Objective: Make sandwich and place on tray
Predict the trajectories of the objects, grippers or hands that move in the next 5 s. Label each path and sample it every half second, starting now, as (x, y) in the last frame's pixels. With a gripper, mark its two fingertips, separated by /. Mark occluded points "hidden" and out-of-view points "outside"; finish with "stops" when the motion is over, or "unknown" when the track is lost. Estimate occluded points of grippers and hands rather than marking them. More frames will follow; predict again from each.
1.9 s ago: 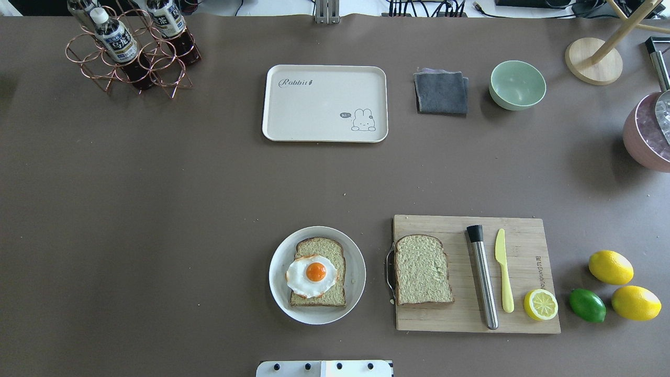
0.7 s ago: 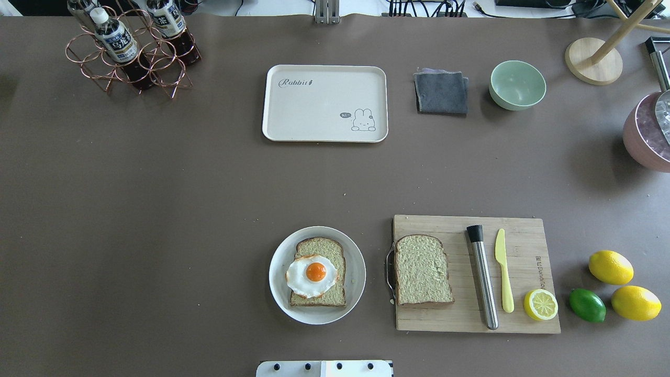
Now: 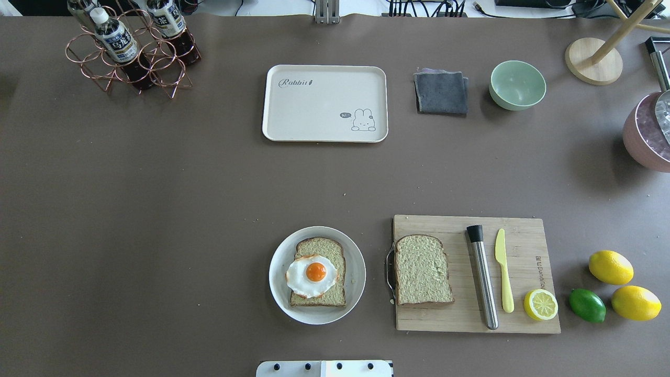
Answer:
robot's right gripper: outside outside (657, 134)/outside (548, 170)/(584, 170) (481, 219)/(517, 220) (436, 256)/(469, 255) (425, 261)/(449, 260) (423, 252)/(445, 252) (425, 251)/(444, 251) (430, 249)/(437, 249) (435, 236)/(437, 236)

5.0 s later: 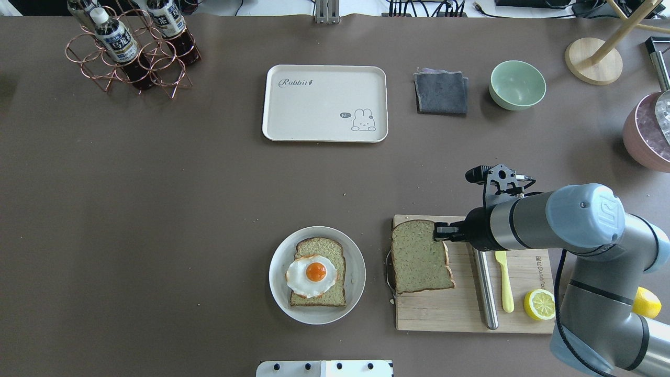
plain bread slice: (422, 257) (390, 244) (334, 260) (319, 267) (320, 270) stops
robot's right gripper: (435, 235)/(437, 235) (413, 220)/(414, 220) (349, 239)/(350, 240) (334, 248)/(336, 249) (338, 251)/(340, 251) (338, 256)/(339, 256) (338, 254)/(341, 255) (332, 237)/(365, 239) (379, 186)/(419, 187) (479, 142)/(519, 134) (614, 127)/(655, 113)

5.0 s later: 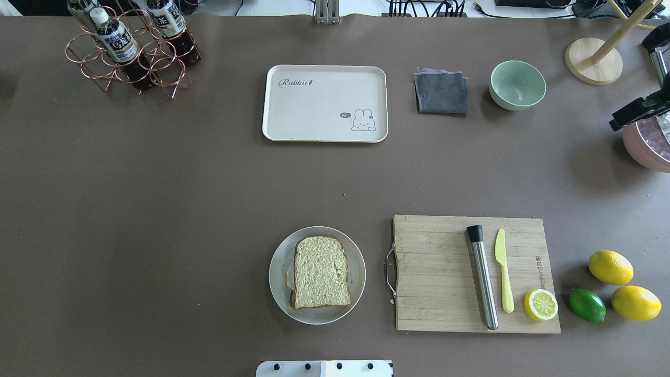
robot's left gripper: outside outside outside outside outside outside outside outside outside outside outside/(25, 114)
robot's right gripper: (623, 128)/(664, 114) outside outside outside outside outside outside outside outside outside outside

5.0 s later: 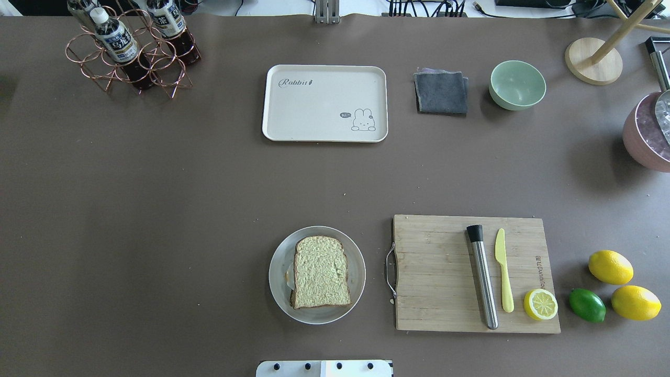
plain bread slice: (320, 272) (320, 272) (320, 272) (320, 272) (320, 272) (320, 272) (320, 272) (322, 272) (323, 250) (321, 213) (320, 176)
round white plate: (317, 275) (317, 275) (317, 275) (317, 275) (317, 275) (317, 275) (317, 275) (319, 275) (319, 253) (317, 216) (316, 179)
bread slice with fried egg: (317, 272) (317, 272) (317, 272) (317, 272) (317, 272) (317, 272) (317, 272) (319, 273) (319, 251) (318, 214) (317, 177)
robot's left gripper: outside/(34, 114) (122, 148)/(155, 145) (206, 196)/(240, 192) (246, 236)/(277, 235) (270, 263)/(287, 264) (268, 262)/(283, 262) (267, 266)/(281, 267) (274, 272)/(282, 273) (276, 273)/(277, 273) (270, 243)/(271, 243) (272, 173)/(273, 173)

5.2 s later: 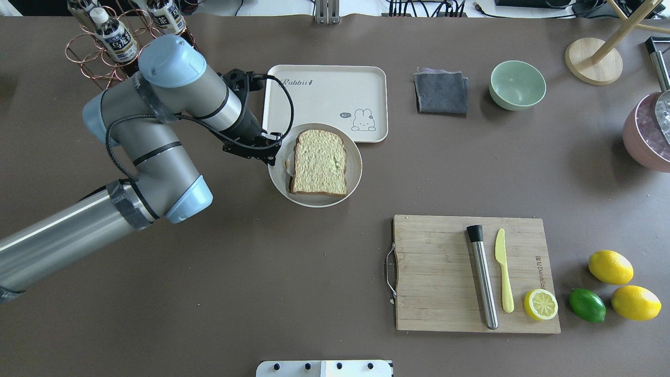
plain bread slice: (319, 162) (319, 112) (321, 91) (327, 96) stops
round white plate: (315, 165) (314, 115) (316, 94) (323, 99) stops
bread slice with fried egg: (316, 163) (315, 114) (318, 93) (324, 98) stops
robot's left gripper: (273, 147)/(274, 147) (273, 96)/(274, 96) (282, 92)/(283, 92) (280, 92)/(292, 92) (254, 87)/(287, 85) (180, 109)/(216, 107) (40, 113)/(78, 119) outside outside outside outside

